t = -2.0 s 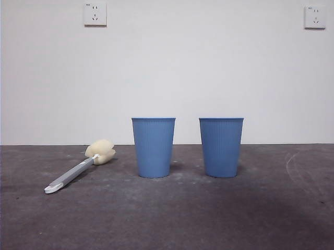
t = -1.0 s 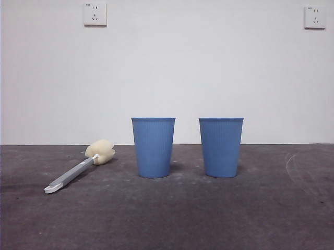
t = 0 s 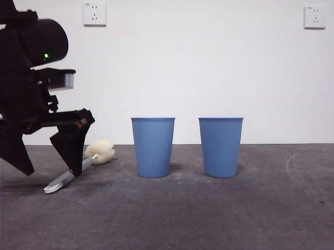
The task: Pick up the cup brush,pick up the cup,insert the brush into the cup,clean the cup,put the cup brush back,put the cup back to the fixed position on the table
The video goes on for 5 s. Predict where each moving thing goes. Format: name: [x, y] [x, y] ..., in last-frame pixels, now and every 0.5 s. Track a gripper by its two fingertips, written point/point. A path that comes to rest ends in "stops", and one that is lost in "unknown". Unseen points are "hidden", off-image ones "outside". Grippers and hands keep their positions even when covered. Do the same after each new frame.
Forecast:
cup brush with sponge head and grey handle: [83, 165] [83, 165] [90, 165] [71, 145] [47, 28] [47, 29] [48, 29] [49, 29] [50, 31] [56, 50] [67, 88]
blue ribbed plastic cup: [221, 147] [221, 147] [221, 147] [221, 147] [221, 147] [221, 147] [221, 147] [221, 147] [224, 143] [231, 132] [259, 129]
left gripper: [31, 173]/[78, 175] [36, 183]/[84, 186] [54, 184]/[67, 186] [29, 158]/[43, 161] [0, 43]/[7, 42] outside outside outside outside outside outside
right gripper: outside outside outside outside [279, 32]/[312, 70] [236, 114]/[276, 125] [215, 147]/[255, 150] [203, 160]/[239, 162] [207, 160]/[230, 159] [220, 153]/[244, 150] [274, 159]/[292, 148]

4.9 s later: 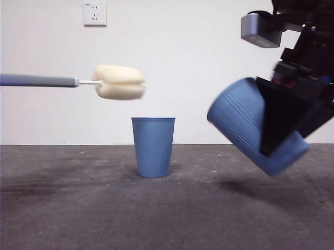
cup brush with sponge head and grey handle: [66, 82] [72, 111] [92, 133] [123, 158] [122, 167] [83, 155] [76, 150] [118, 164] [115, 162] [59, 143] [39, 122]
blue ribbed plastic cup: [257, 126] [269, 144] [261, 160] [249, 179] [237, 185] [232, 179] [225, 176] [226, 176] [220, 174] [213, 172] [208, 171]
right gripper: [265, 154]/[284, 143] [310, 175]/[321, 164] [307, 194]/[314, 180] [300, 218]/[306, 200] [287, 224]/[294, 206] [279, 218]/[286, 201] [270, 215]/[278, 198] [270, 213]/[278, 196] [264, 212]/[272, 195] [255, 210]/[263, 193] [250, 210]/[260, 194]

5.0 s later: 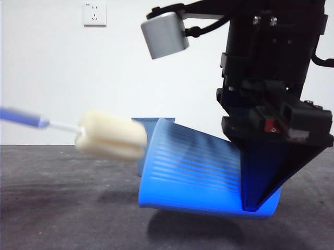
cup brush with sponge head and grey handle: [39, 121] [38, 57] [42, 4] [57, 94] [75, 146] [83, 161] [83, 164] stops
blue ribbed plastic cup: [208, 171] [180, 136] [170, 8] hidden hidden hidden hidden [261, 41] [247, 80] [222, 124] [219, 142]
left gripper: outside outside outside [23, 134]/[38, 136] [41, 159]/[55, 161] [49, 179]/[64, 180] [35, 170]/[69, 165] [9, 96]/[53, 79] [0, 51]/[28, 28] [0, 55]/[28, 32] [0, 56]/[28, 33]
right gripper: [250, 210]/[259, 194] [209, 173]/[227, 161] [163, 21]/[206, 23] outside outside outside outside [241, 71]/[279, 71] [228, 105]/[260, 107] [208, 145]/[234, 145] [206, 164]/[231, 162]

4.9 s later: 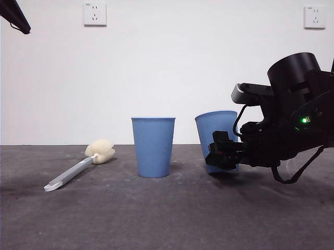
left gripper: [0, 56]/[28, 32] [0, 58]/[26, 35] [0, 61]/[25, 38] [0, 66]/[22, 44] [0, 78]/[9, 55] [0, 78]/[6, 55] [0, 63]/[13, 40] outside outside outside outside
right gripper: [206, 161]/[230, 160] [206, 169]/[235, 167] [214, 168]/[246, 168] [241, 142]/[276, 152] outside outside outside outside outside outside outside

